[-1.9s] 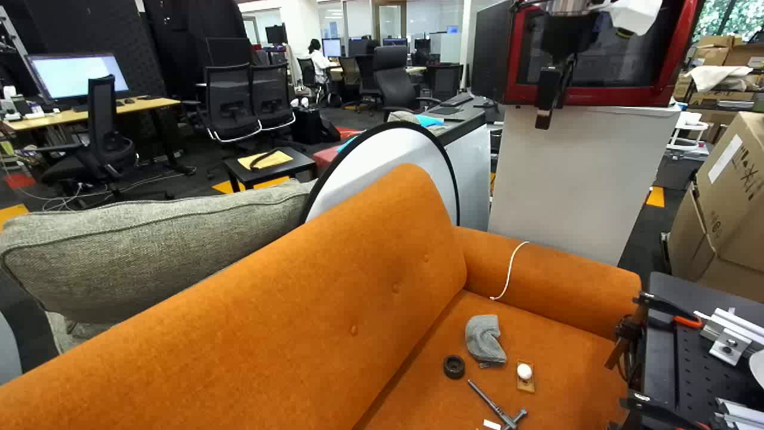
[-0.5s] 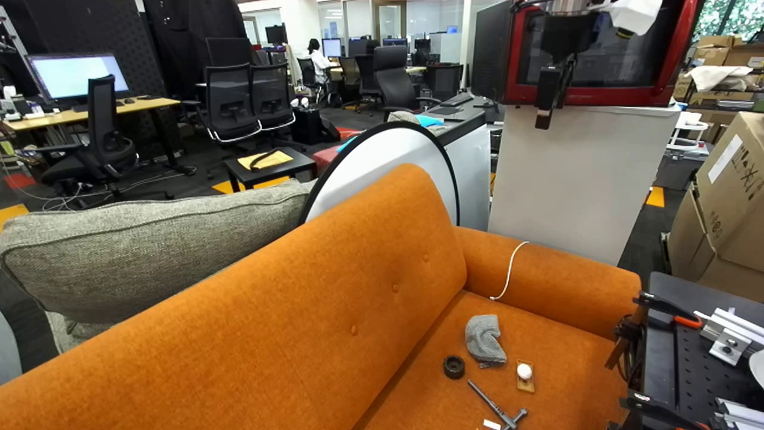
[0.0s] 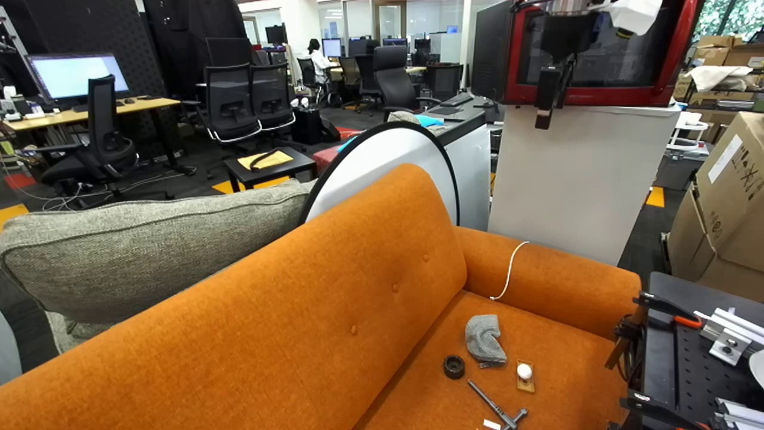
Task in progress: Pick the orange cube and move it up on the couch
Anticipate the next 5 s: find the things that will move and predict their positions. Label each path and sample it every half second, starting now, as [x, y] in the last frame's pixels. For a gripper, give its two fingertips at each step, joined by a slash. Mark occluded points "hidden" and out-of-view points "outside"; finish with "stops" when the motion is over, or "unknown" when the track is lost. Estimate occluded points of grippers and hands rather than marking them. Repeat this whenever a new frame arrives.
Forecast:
gripper: [556, 108]/[543, 127] [551, 115]/[539, 134] [532, 149]/[525, 173] [533, 150]/[526, 174] [526, 219]/[529, 245] [525, 220]/[528, 247] [528, 269]/[539, 297] [527, 313]/[539, 344] [526, 315]/[539, 347] [535, 372]/[553, 410] [522, 392]/[537, 428]

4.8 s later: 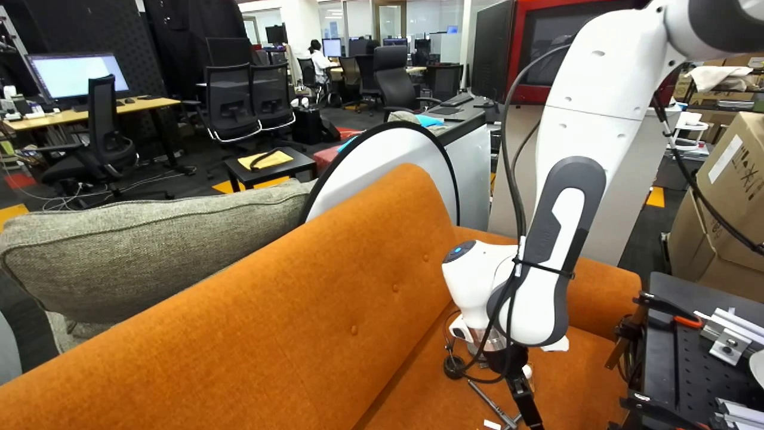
gripper: [524, 392]/[540, 429] [522, 391]/[537, 428] [499, 403]/outside [482, 426]/outside outside outside outside outside outside outside outside

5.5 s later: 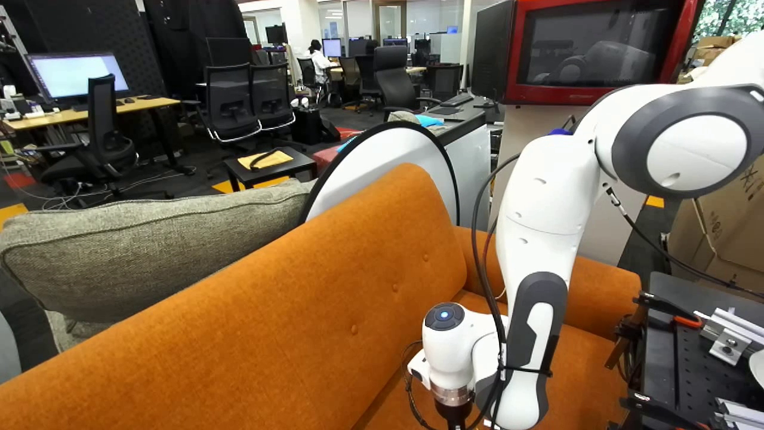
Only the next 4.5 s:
gripper: outside [462, 429]/outside outside [441, 425]/outside [424, 416]/[431, 426] [403, 427]/outside outside [398, 424]/outside [382, 407]/outside [376, 389]/[399, 423]

